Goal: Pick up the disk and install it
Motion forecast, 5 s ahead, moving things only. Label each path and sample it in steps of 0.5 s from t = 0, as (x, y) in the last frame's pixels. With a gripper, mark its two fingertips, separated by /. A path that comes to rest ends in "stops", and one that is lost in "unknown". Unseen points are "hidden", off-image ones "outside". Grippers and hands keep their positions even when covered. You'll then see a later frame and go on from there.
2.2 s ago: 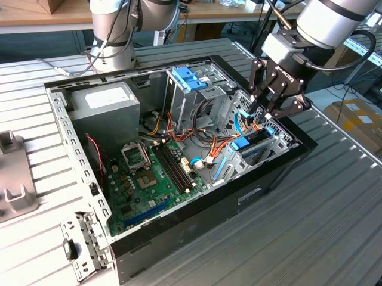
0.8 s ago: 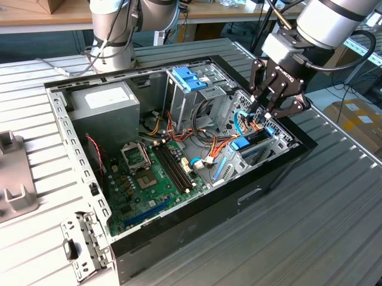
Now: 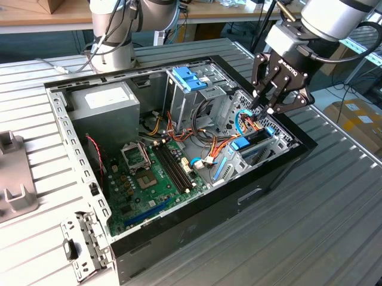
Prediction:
gripper: (256, 107)/(263, 116) (255, 107)/(263, 116) (254, 108)/(261, 117) (254, 108)/(261, 117) (254, 108)/(261, 117) (255, 110)/(262, 119) (255, 110)/(262, 119) (255, 110)/(262, 119) (258, 114)/(259, 115) stops

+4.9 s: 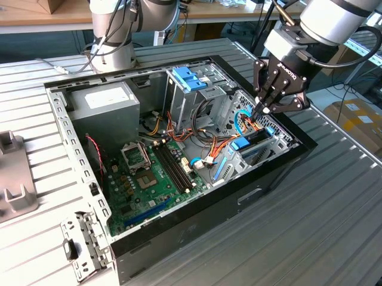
gripper: (258, 114)/(259, 115) (255, 111)/(262, 118) (255, 111)/(262, 118) (254, 112)/(260, 119) (253, 114)/(259, 121) (253, 114)/(259, 121) (255, 116)/(257, 119) (255, 117)/(257, 120) (256, 119)/(258, 122) (258, 122)/(260, 125) (259, 125)/(261, 128)

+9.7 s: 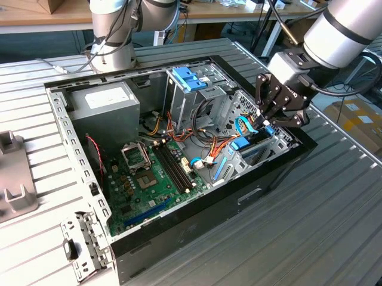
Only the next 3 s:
gripper: (258, 126)/(259, 126) (258, 128)/(259, 129) (258, 131)/(258, 131) (259, 129)/(259, 129) (265, 122)/(265, 122) (272, 116)/(272, 116) (276, 112)/(276, 112)

